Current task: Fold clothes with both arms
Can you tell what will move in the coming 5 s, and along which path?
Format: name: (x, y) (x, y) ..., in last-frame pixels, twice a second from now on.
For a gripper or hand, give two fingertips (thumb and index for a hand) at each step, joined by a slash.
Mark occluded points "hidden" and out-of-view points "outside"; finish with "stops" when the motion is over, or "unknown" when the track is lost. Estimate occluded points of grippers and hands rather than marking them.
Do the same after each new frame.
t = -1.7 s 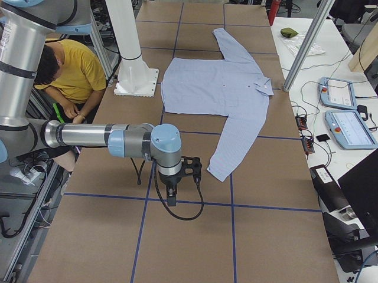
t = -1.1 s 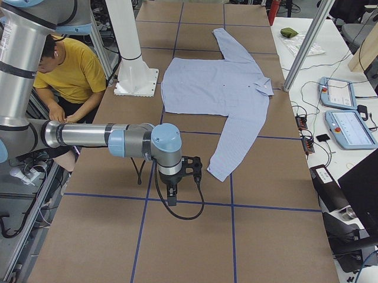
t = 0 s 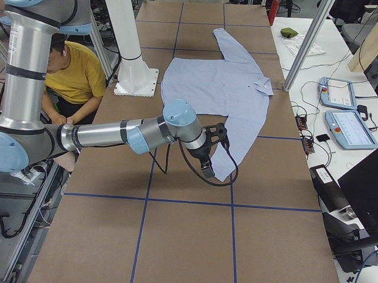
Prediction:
light blue shirt: (222, 94) (222, 94) (222, 94) (222, 94) (222, 94) (222, 94) (222, 94) (222, 92) (221, 88) (219, 85) (218, 83)
hand on the left: (66, 122)/(63, 127) outside outside outside outside outside outside outside (53, 135)/(51, 144) (59, 139)/(58, 146) (60, 140)/(60, 147)
hand on the right: (67, 122)/(67, 128) outside outside outside outside outside outside outside (54, 121)/(51, 137) (56, 128)/(56, 142) (57, 131)/(57, 143)
robot's right gripper: (208, 155)/(212, 175) (217, 149)/(219, 168) (217, 149)/(216, 165) (214, 160)/(213, 174) (213, 165)/(212, 176) (212, 166)/(211, 174) (212, 168)/(212, 169) (216, 153)/(216, 153) (243, 108)/(243, 109) (248, 67)/(248, 68) (242, 61)/(242, 61)

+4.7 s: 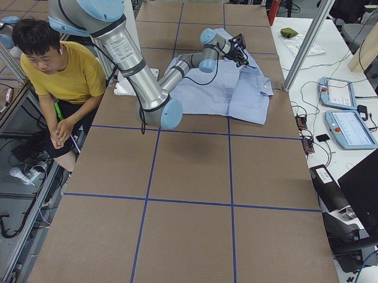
robot's left gripper: outside outside outside outside outside outside/(216, 2) (220, 12)/(216, 16) (217, 23)/(216, 26) (218, 28)/(216, 31) (219, 27)/(216, 29) (218, 27)/(213, 31)
robot's right gripper: (247, 64)/(247, 64) (239, 61)/(239, 61) (231, 61)/(231, 61) (226, 57)/(227, 59) (235, 51)/(234, 59) (244, 60)/(245, 71) (238, 82)/(241, 95) (233, 98)/(236, 112) stops

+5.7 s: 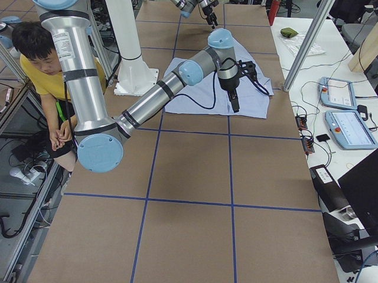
robot's left gripper: (216, 27)/(213, 30) (216, 28)/(214, 31) (217, 29)/(216, 31) (219, 30)/(218, 32) (219, 30)/(217, 32) (218, 29)/(217, 31) (218, 30)/(217, 31) (217, 30)/(217, 31) (217, 30)/(217, 30) (223, 32)/(223, 32) (233, 36)/(233, 36)

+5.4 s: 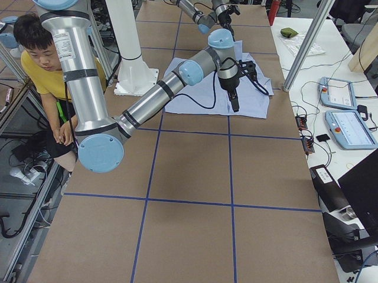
hand on the left: (61, 136)/(61, 143) (66, 124)/(67, 131) (71, 112)/(72, 119) (74, 110)/(75, 117) (77, 109)/(78, 116) (79, 107)/(80, 115) (79, 106)/(79, 113) stops
hand on the right: (60, 134)/(62, 143) outside outside outside outside outside (79, 106)/(74, 113) (79, 106)/(74, 112) (79, 106)/(73, 111) (79, 106)/(73, 111) (81, 106)/(76, 112)
robot's left gripper: (233, 43)/(232, 43) (231, 61)/(231, 61) (228, 72)/(228, 72) (222, 84)/(222, 84) (218, 84)/(215, 86) (210, 67)/(205, 71) (200, 50)/(196, 54) (187, 52)/(185, 57) (181, 53)/(180, 58) (179, 56)/(178, 60) (178, 58)/(178, 61)
robot's right gripper: (232, 97)/(236, 111) (232, 96)/(236, 111) (232, 96)/(236, 111) (232, 96)/(236, 111) (232, 94)/(235, 109) (220, 84)/(220, 98) (193, 78)/(191, 91) (178, 83)/(175, 96) (175, 84)/(172, 96) stops

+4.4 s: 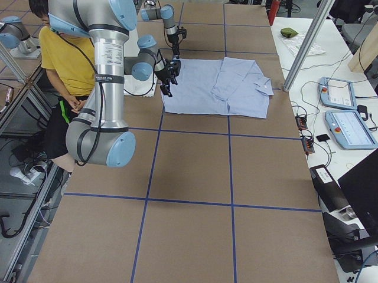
hand on the left: (80, 104)/(79, 112) (81, 105)/(80, 112) (82, 104)/(81, 111) (87, 93)/(88, 100) (93, 81)/(95, 88) (95, 77)/(98, 84) stops
hand on the right: (79, 106)/(73, 111) (81, 106)/(76, 112) (81, 106)/(78, 112) (70, 100)/(66, 105) (59, 94)/(55, 98) (54, 91)/(50, 94) stops
robot's right gripper: (174, 85)/(171, 97) (174, 85)/(171, 97) (174, 85)/(171, 97) (174, 85)/(171, 97) (174, 85)/(171, 97) (173, 85)/(171, 97) (173, 87)/(169, 99) (173, 97)/(169, 110) (169, 105)/(167, 113) (169, 108)/(167, 114) (169, 109)/(167, 114)

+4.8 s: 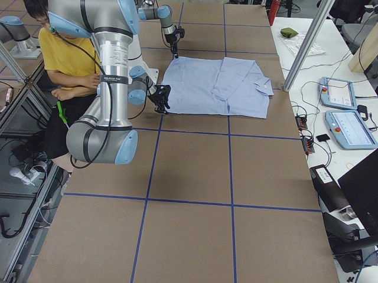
light blue shirt: (216, 88) (216, 88) (216, 88) (216, 88) (211, 85) (206, 83) (202, 82) (207, 86) (213, 87) (215, 88) (216, 89)
hand on the left: (98, 76)/(100, 84) (98, 76)/(100, 84) (99, 76)/(101, 84) (99, 77)/(101, 84) (99, 77)/(101, 84) (100, 77)/(101, 84) (100, 77)/(102, 84) (100, 77)/(102, 84) (100, 77)/(102, 83) (91, 88)/(92, 94) (79, 103)/(77, 108)
hand on the right: (56, 90)/(52, 93) (56, 90)/(52, 93) (56, 91)/(52, 94) (57, 91)/(53, 94) (57, 91)/(53, 94) (57, 91)/(53, 94) (57, 91)/(52, 94) (57, 91)/(52, 94) (57, 91)/(53, 94) (66, 98)/(62, 103) (77, 107)/(74, 114)
robot's left gripper: (177, 59)/(177, 59) (177, 59)/(177, 59) (177, 59)/(177, 59) (177, 59)/(177, 59) (176, 56)/(176, 56) (167, 41)/(167, 41) (168, 31)/(168, 31) (190, 38)/(190, 38) (213, 37)/(213, 37) (224, 47)/(224, 47) (230, 56)/(230, 56)
robot's right gripper: (169, 109)/(167, 114) (168, 109)/(167, 113) (168, 109)/(167, 113) (168, 110)/(168, 110) (168, 106)/(168, 106) (154, 84)/(154, 84) (160, 76)/(160, 76) (180, 73)/(179, 73) (206, 79)/(206, 79) (226, 91)/(226, 91) (235, 102)/(235, 102)

